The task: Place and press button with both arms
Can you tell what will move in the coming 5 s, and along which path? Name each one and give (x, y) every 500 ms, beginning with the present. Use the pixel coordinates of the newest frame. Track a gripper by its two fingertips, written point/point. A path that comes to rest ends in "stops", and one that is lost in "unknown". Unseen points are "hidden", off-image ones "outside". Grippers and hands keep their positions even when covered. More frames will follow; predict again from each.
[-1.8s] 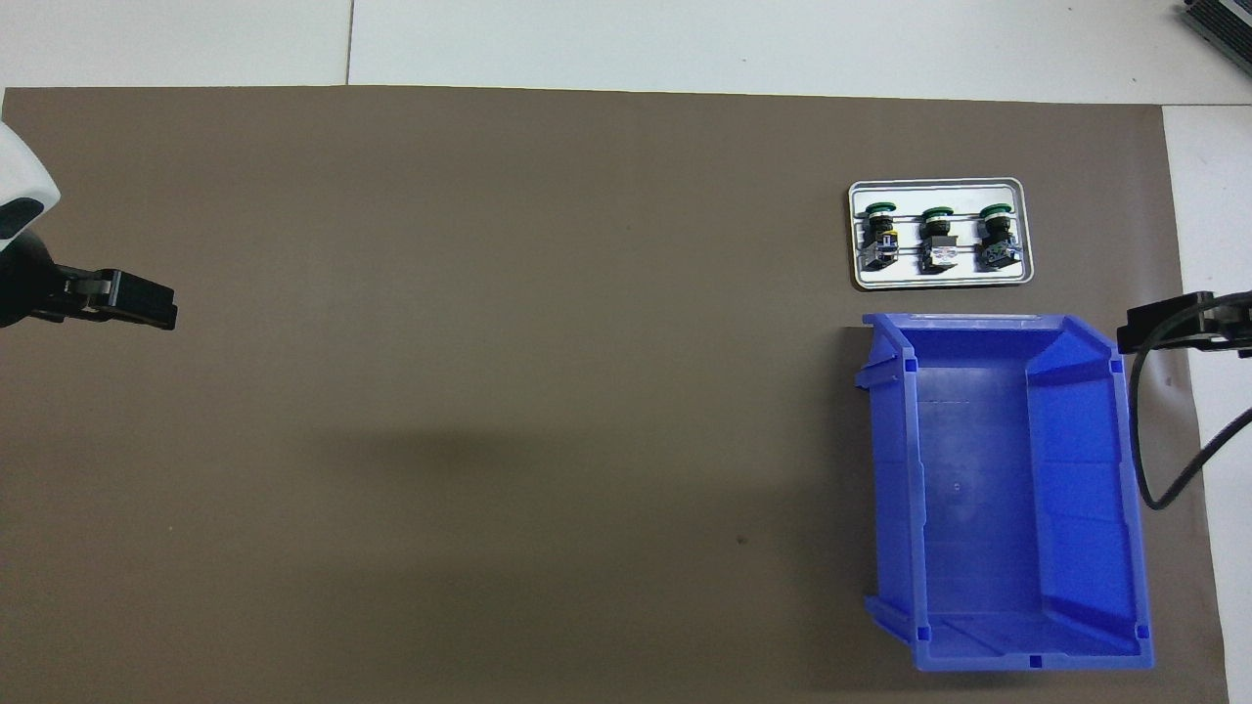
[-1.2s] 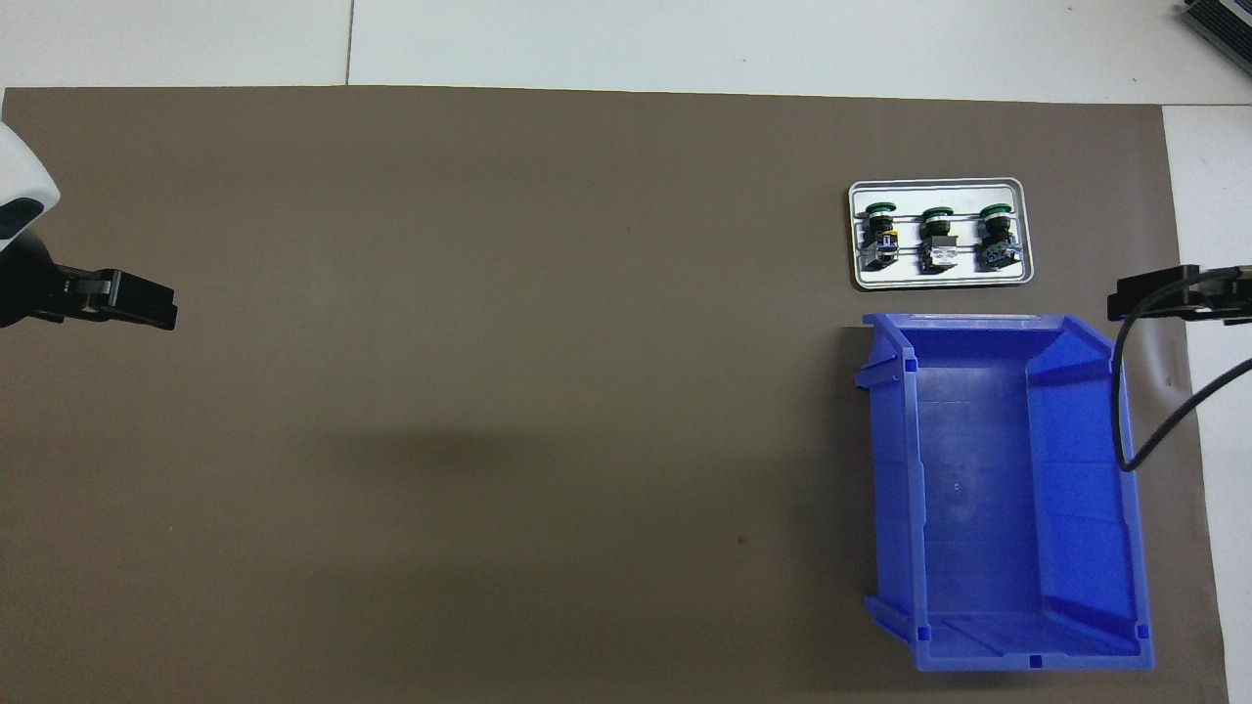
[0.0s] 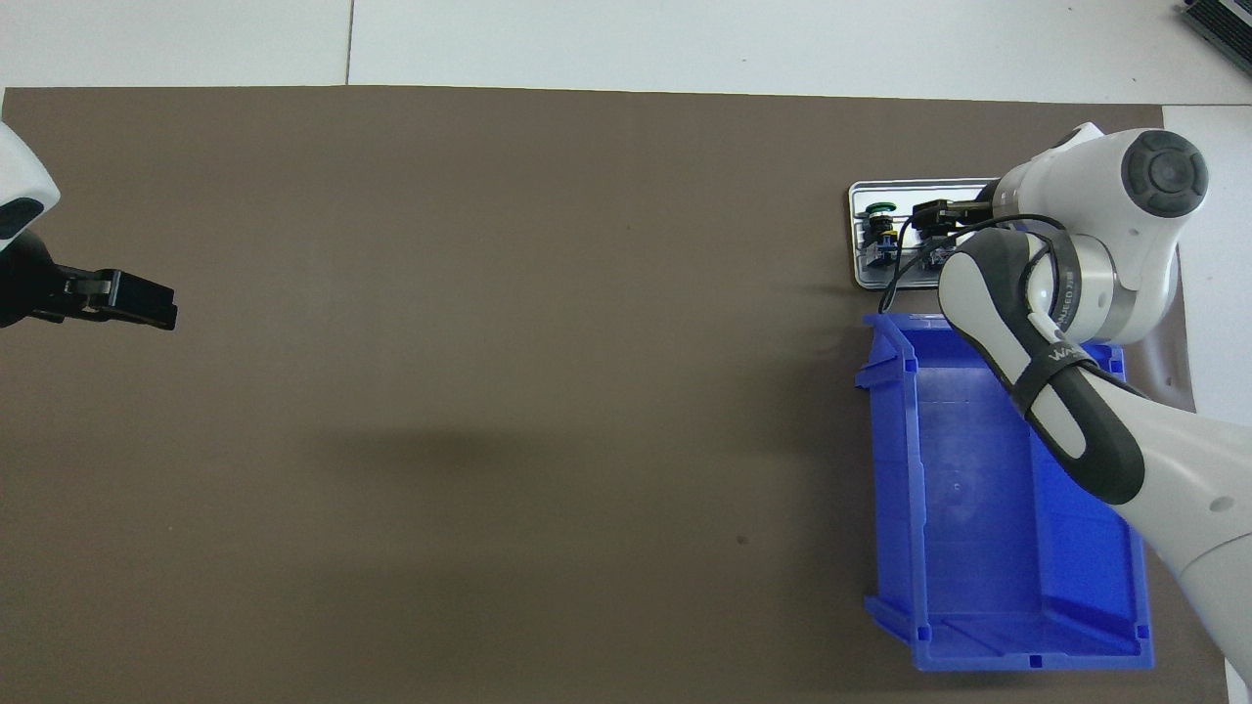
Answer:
green push button: (939, 241) (939, 241) (940, 239) (951, 223) hidden hidden hidden hidden (514, 368) stops
robot's left gripper: (162, 315)/(55, 308) (162, 315)/(55, 308) (162, 315)/(55, 308) (162, 315)/(55, 308) (162, 315)/(55, 308) (162, 315)/(55, 308) (162, 315)/(55, 308) (174, 315)/(67, 307) (170, 312)/(64, 305) (195, 325)/(100, 295) (293, 345)/(231, 280)
robot's right gripper: (992, 225)/(924, 223) (977, 235)/(918, 234) (960, 249)/(923, 249) (980, 215)/(950, 215) (981, 184)/(950, 168) (763, 239)/(746, 208) (574, 338)/(569, 306) (504, 377)/(501, 347) (510, 392)/(506, 363) (514, 405)/(505, 344) (583, 347)/(557, 275)

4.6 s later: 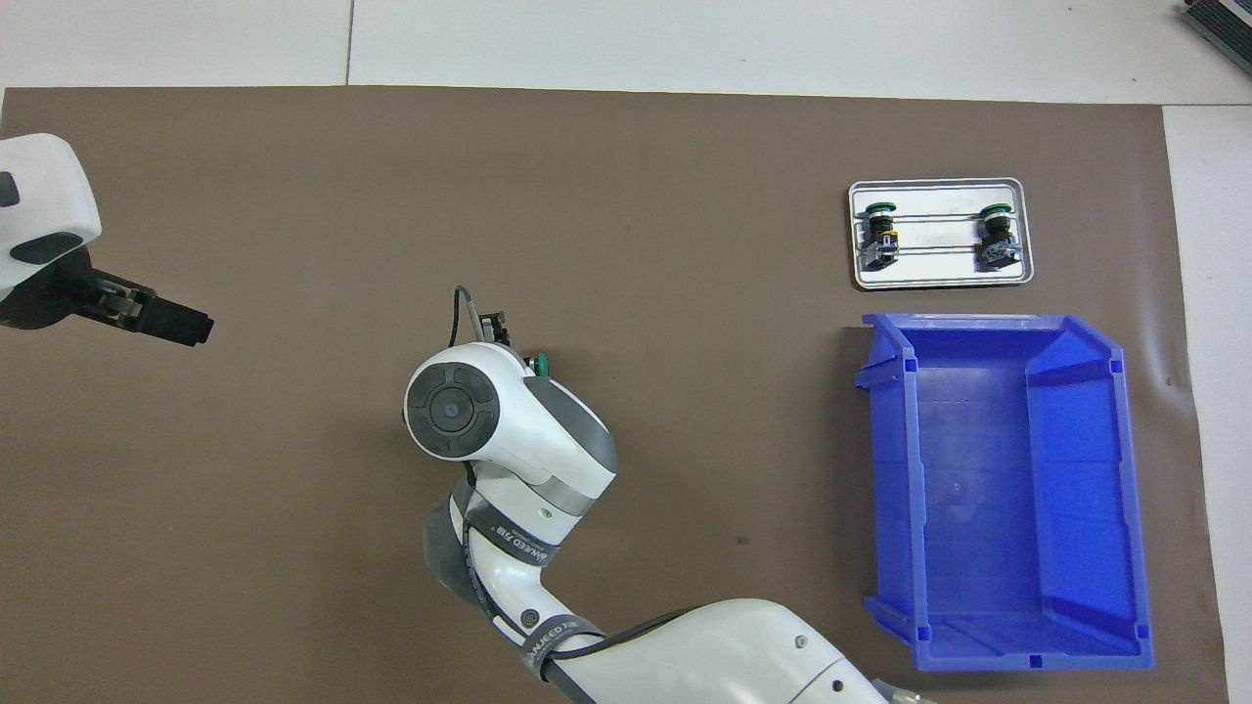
robot's left gripper: (205, 327)/(117, 287) (312, 352)/(258, 282) (445, 369)/(416, 293) (509, 392)/(488, 320) (543, 393)/(520, 328) (543, 395)/(521, 331) (541, 409)/(520, 347) (542, 406)/(528, 361) (537, 381)/(534, 371) (526, 354)/(523, 345) (505, 344)/(502, 335)
robot's right gripper: (518, 403)/(506, 335) (626, 330)/(594, 258) (845, 278)/(785, 214) (1061, 274)/(977, 225) (1180, 289)/(1080, 259) (1250, 306)/(1130, 294) (1204, 335)/(1090, 327) (1207, 334)/(1093, 331) (1232, 336)/(1117, 334) (1222, 338)/(1110, 335) (1222, 347)/(1110, 343)

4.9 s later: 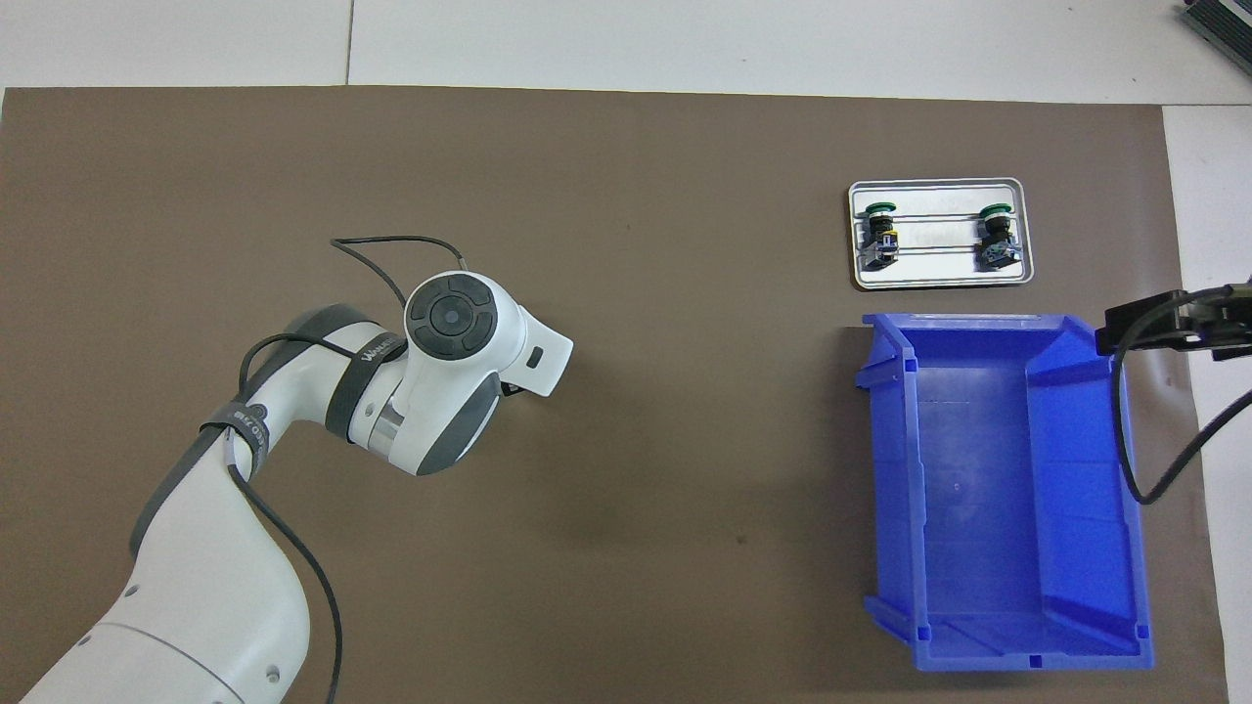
green push button: hidden hidden hidden (518, 324) (515, 329) (509, 339) (499, 356) (499, 371) (510, 388) (511, 391) hidden
robot's left gripper: (508, 346)/(505, 337) (519, 337)/(515, 328) (531, 324)/(527, 316) (541, 326)/(538, 318) (541, 330)/(540, 324) (539, 344)/(538, 338) (529, 360)/(528, 351) (532, 376)/(530, 364) (540, 396)/(535, 355) (535, 408)/(527, 342) (553, 405)/(540, 337)

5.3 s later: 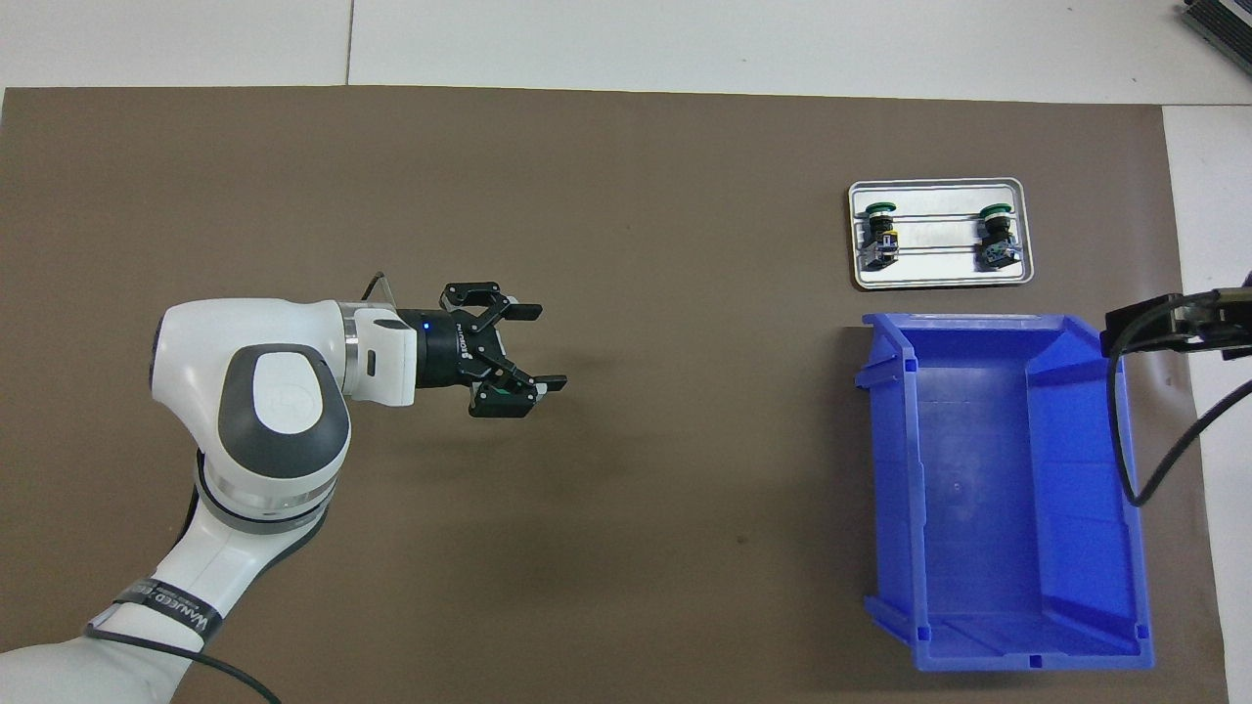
robot's left gripper: (559, 354)/(529, 294) (539, 334)/(491, 300) (539, 357)/(477, 339) (500, 368)/(491, 367) (491, 374)/(490, 374) (506, 372)/(505, 372) (507, 376)/(506, 376) (494, 349)/(494, 349) (280, 285)/(279, 285) (143, 279)/(104, 277) (176, 288)/(68, 281)

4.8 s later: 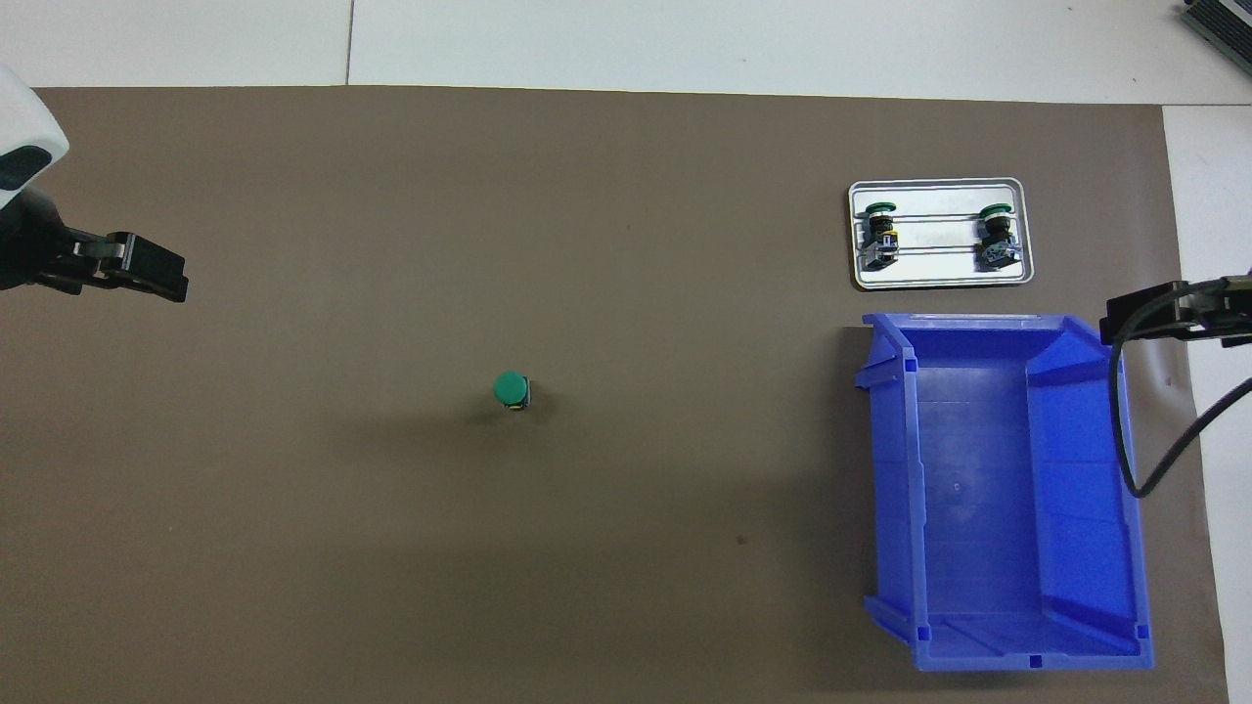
robot's right gripper: (1225, 333)/(1110, 332) (1219, 331)/(1106, 330) (1219, 331)/(1106, 330) (1171, 330)/(1058, 326) (848, 350)/(754, 332) (628, 370)/(551, 351) (562, 376)/(490, 363) (549, 377)/(479, 366) (542, 383)/(495, 376) (529, 373)/(504, 370) (619, 310)/(592, 307)

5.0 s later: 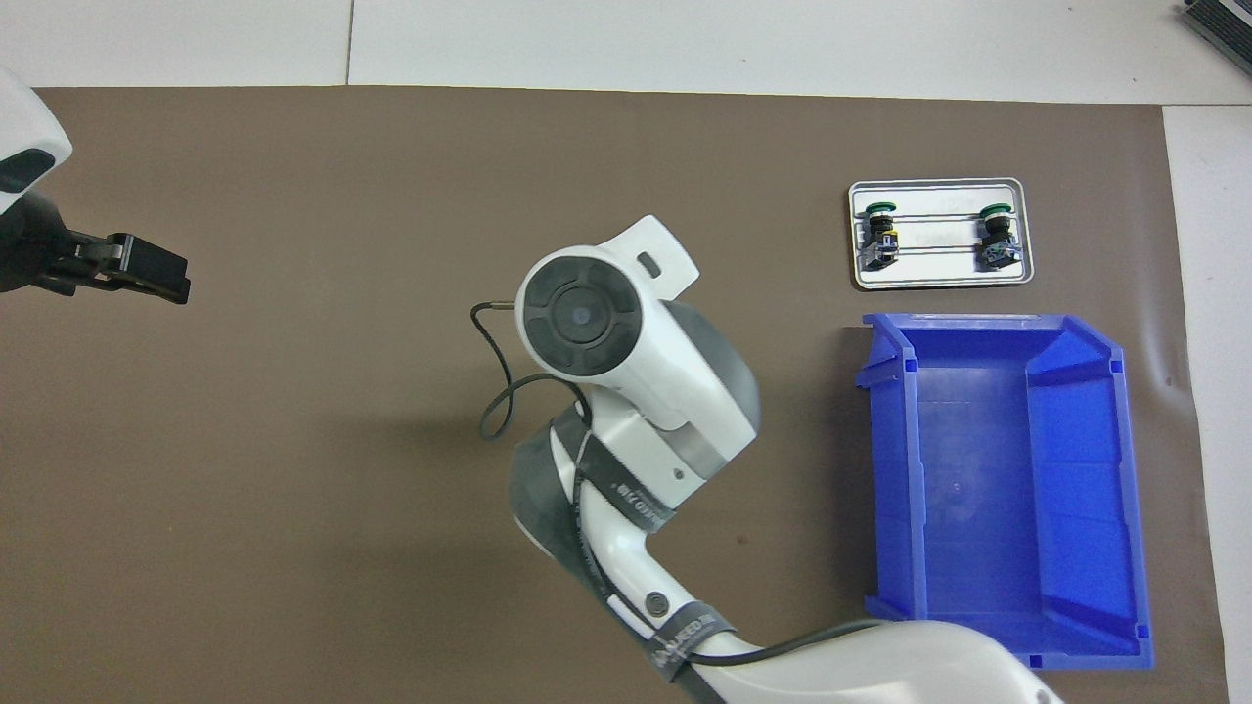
green push button: hidden hidden (985, 322) (999, 385) (973, 391) stops
robot's right gripper: (610, 315)/(583, 312) (870, 249)/(839, 248) (1024, 337)/(996, 339) (998, 378)/(973, 379) (980, 379)/(955, 380) (983, 382)/(946, 383) (1025, 354)/(951, 357) (1137, 313)/(1046, 316) outside/(1163, 319) (1241, 307)/(1124, 307) (1231, 306)/(1115, 307)

